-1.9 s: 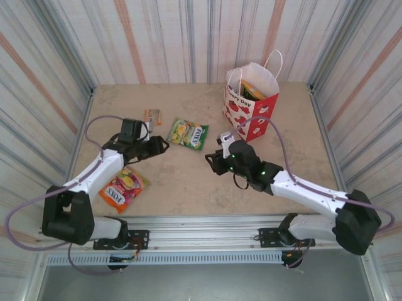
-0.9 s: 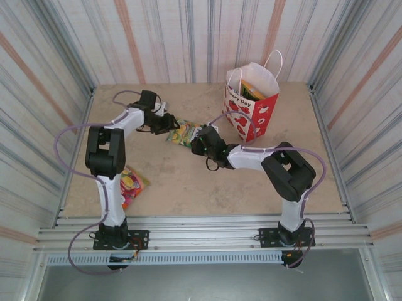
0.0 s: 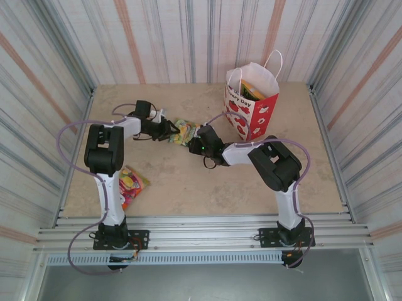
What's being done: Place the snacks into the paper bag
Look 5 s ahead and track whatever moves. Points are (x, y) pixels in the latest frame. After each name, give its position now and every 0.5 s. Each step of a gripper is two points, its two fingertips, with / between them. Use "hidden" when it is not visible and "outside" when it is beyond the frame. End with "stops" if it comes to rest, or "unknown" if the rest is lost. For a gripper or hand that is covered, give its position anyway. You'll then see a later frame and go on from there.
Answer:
green candy packet: (188, 134) (188, 133) (187, 136) (200, 133) (215, 131) (225, 130) (233, 128) (241, 122) (248, 116) (268, 72) (262, 74)
robot's left gripper: (174, 136)/(180, 132) (174, 133)/(176, 132) (177, 132)/(178, 132) (185, 129)/(185, 129) (198, 134)/(199, 135) (205, 132)/(205, 133) (210, 130)/(210, 130) (209, 125)/(211, 128) (197, 130)/(207, 135) (195, 140)/(206, 142) (195, 135)/(205, 136)
robot's right gripper: (189, 144)/(198, 145) (188, 143)/(197, 145) (191, 143)/(201, 142) (207, 144)/(219, 137) (233, 145)/(245, 135) (231, 143)/(238, 131) (233, 139)/(235, 132) (235, 136)/(236, 134) (249, 129)/(250, 128) (270, 80)/(272, 79) (263, 71)/(265, 71)

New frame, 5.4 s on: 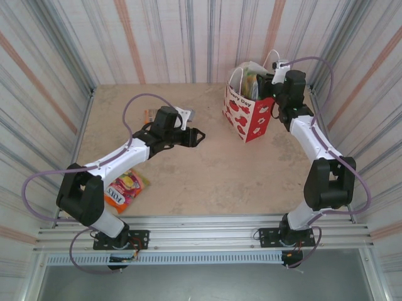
green candy packet: (252, 86) (251, 94) stops
small orange snack packet: (153, 117) (153, 117) (153, 117) (153, 117) (153, 117) (156, 117) (159, 118) (164, 123) (172, 135) (180, 147) (183, 153)
robot's left gripper: (194, 134)/(204, 136) (188, 139)/(198, 140) (154, 140)/(164, 135) (144, 138)/(152, 132) (149, 132)/(155, 125) (152, 126)/(155, 121) (153, 123)/(153, 123) (158, 121)/(158, 121) (167, 131)/(167, 131) (181, 151)/(181, 151) (184, 155)/(184, 155)
robot's right gripper: (257, 76)/(266, 76) (248, 89)/(259, 87) (209, 145)/(219, 140) (192, 153)/(201, 149) (193, 150)/(203, 147) (200, 143)/(210, 141) (204, 143)/(214, 140) (209, 145)/(219, 141) (207, 154)/(216, 147) (195, 170)/(202, 156) (188, 171)/(194, 158)

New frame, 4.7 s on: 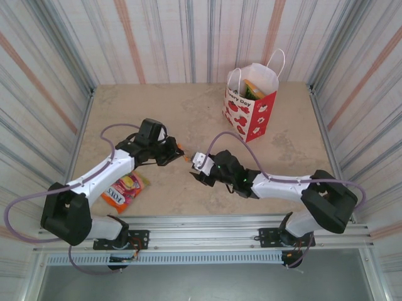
small orange snack packet: (183, 153) (182, 153) (183, 155) (193, 153) (217, 131) (240, 88) (252, 61) hidden hidden hidden hidden
robot's left gripper: (183, 153)/(183, 153) (183, 155)/(183, 155) (183, 155)/(183, 155) (176, 157)/(184, 150) (173, 161)/(183, 154) (178, 153)/(188, 147) (178, 152)/(188, 146) (173, 159)/(183, 153) (140, 179)/(151, 167) (114, 203)/(125, 183) (114, 207)/(123, 186)
robot's right gripper: (191, 173)/(197, 159) (184, 167)/(190, 155) (184, 160)/(185, 157) (193, 165)/(194, 163) (215, 143)/(216, 142) (242, 83)/(244, 82) (256, 67)/(262, 65) (248, 94)/(258, 90) (216, 146)/(225, 140) (208, 151)/(216, 145) (207, 152)/(216, 146)

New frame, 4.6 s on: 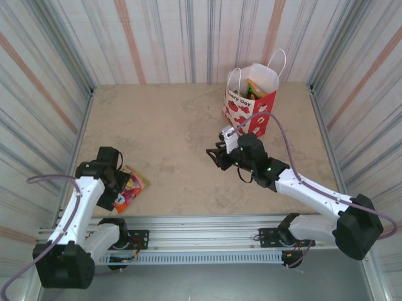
orange and pink Fox's candy packet: (124, 189) (126, 188) (130, 184) (137, 178) (139, 177) (144, 173) (151, 169) (158, 164) (164, 161) (166, 162) (168, 162)
robot's left gripper: (112, 205)/(123, 184) (117, 206)/(125, 185) (143, 192)/(152, 174) (149, 166)/(162, 151) (119, 182)/(134, 166) (130, 187)/(146, 174) (151, 167)/(167, 158) (139, 164)/(151, 152) (147, 156)/(156, 147) (153, 157)/(160, 149) (160, 160)/(164, 156)
robot's right gripper: (207, 151)/(216, 145) (207, 152)/(215, 146) (207, 153)/(215, 147) (207, 153)/(215, 148) (207, 154)/(215, 148) (206, 156)/(214, 150) (204, 158)/(212, 152) (187, 159)/(196, 154) (173, 158)/(181, 155) (173, 161)/(179, 160) (171, 159)/(177, 159)

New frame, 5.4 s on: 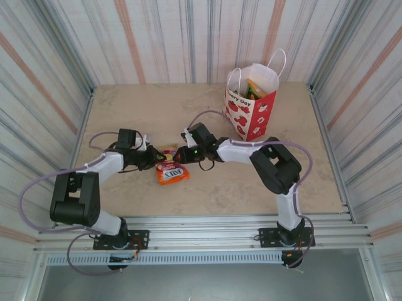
orange and pink Fox's candy packet: (170, 165) (173, 154) (189, 144) (199, 142) (206, 136) (234, 99) (254, 76) (262, 69) (257, 77) (251, 87) (252, 92)
robot's left gripper: (163, 160)/(166, 158) (166, 149)/(169, 148) (184, 135)/(187, 136) (196, 134)/(198, 136) (194, 130)/(198, 134) (175, 124)/(187, 125) (174, 128)/(187, 127) (176, 126)/(190, 126) (180, 125)/(192, 124) stops
robot's right gripper: (174, 159)/(182, 158) (191, 148)/(200, 145) (211, 141)/(221, 134) (205, 146)/(208, 140) (208, 141)/(209, 139) (231, 110)/(233, 109) (266, 71)/(268, 70) (263, 70)/(264, 71) (258, 79)/(259, 79) (256, 79)/(265, 79) (259, 73)/(269, 71)

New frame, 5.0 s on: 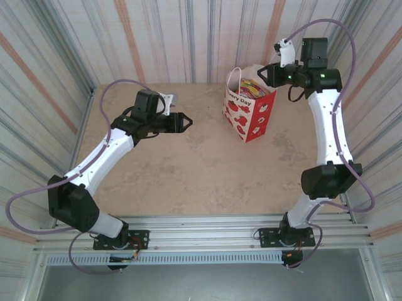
orange and pink Fox's candy packet: (252, 92) (252, 93) (252, 93) (252, 93) (252, 93) (245, 98) (225, 116) (220, 118) (216, 119) (215, 123) (209, 137)
red and white paper bag: (251, 103) (251, 103) (251, 103) (251, 103) (250, 103) (245, 108) (226, 125) (223, 127) (219, 129) (219, 134) (213, 146)
robot's left gripper: (179, 123)/(191, 123) (181, 123)/(193, 122) (213, 92)/(223, 94) (234, 84)/(242, 86) (245, 86)/(245, 86) (235, 95)/(235, 95) (207, 107)/(207, 107) (196, 112)/(196, 112) (197, 112)/(197, 112) (193, 110)/(193, 110) (176, 126)/(182, 128)
robot's right gripper: (259, 74)/(269, 71) (249, 86)/(258, 85) (266, 82)/(275, 82) (268, 95)/(277, 95) (271, 103)/(280, 102) (274, 101)/(284, 101) (274, 101)/(283, 103) (256, 97)/(263, 100) (245, 89)/(249, 91) (248, 89)/(249, 89) (232, 110)/(235, 111)

